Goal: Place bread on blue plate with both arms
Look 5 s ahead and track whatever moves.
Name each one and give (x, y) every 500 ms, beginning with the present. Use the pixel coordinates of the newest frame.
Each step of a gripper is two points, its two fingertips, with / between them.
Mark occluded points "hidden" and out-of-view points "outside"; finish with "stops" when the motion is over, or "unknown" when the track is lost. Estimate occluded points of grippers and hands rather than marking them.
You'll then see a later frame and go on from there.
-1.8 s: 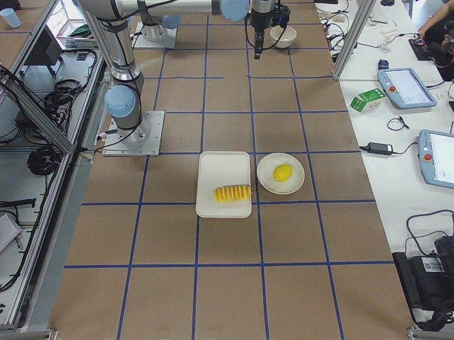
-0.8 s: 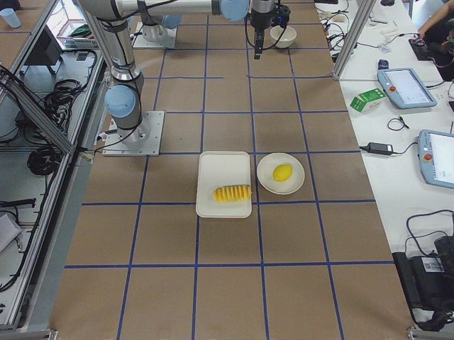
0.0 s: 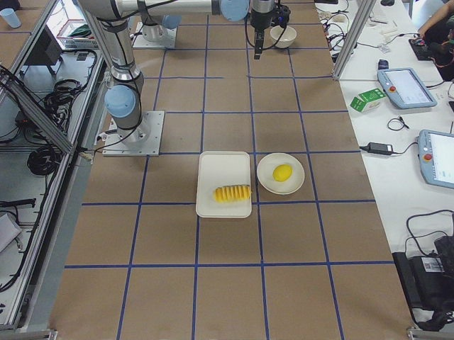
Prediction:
blue plate: hidden hidden hidden hidden (271, 27) (270, 46) (264, 62) (259, 67) (255, 71) (253, 73) (253, 75)
robot's left gripper: outside outside outside outside (263, 14)/(263, 14) (263, 33)/(263, 33) (259, 49)/(259, 49) (254, 56)/(254, 56) stops
robot's right gripper: (258, 43)/(257, 58) (258, 43)/(257, 58) (258, 43)/(257, 58) (258, 44)/(257, 59) (259, 49)/(258, 64) (258, 50)/(256, 65) (258, 51)/(256, 66) (255, 55)/(254, 70) (252, 74)/(252, 90) (250, 103)/(250, 120) (248, 131)/(249, 150)

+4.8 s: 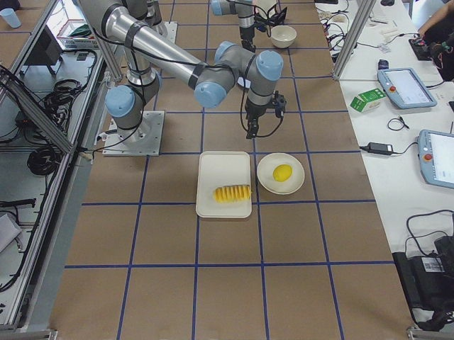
yellow ridged bread: (233, 193) (233, 193) (233, 193) (233, 193) (233, 193) (237, 192) (249, 154) (259, 118) (256, 96) (253, 74) (252, 70)
robot's left gripper: (250, 59)/(251, 60) (252, 48)/(258, 53) (258, 23)/(264, 30) outside/(257, 1) outside outside outside outside outside stops
robot's right gripper: (249, 119)/(249, 138) (244, 155)/(246, 174) (239, 180)/(241, 200) (235, 185)/(238, 205) (235, 188)/(237, 204) (240, 191)/(241, 196) (250, 166)/(251, 169) (264, 106)/(264, 109) (256, 65)/(256, 67) (254, 62)/(254, 64) (255, 66)/(255, 69)

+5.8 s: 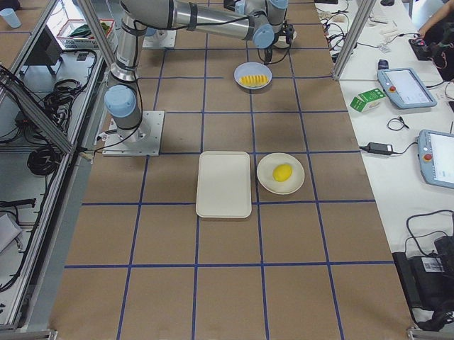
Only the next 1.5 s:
robot's right gripper: (266, 49)/(266, 63) (272, 47)/(275, 60) (269, 46)/(272, 60) (262, 50)/(264, 64)

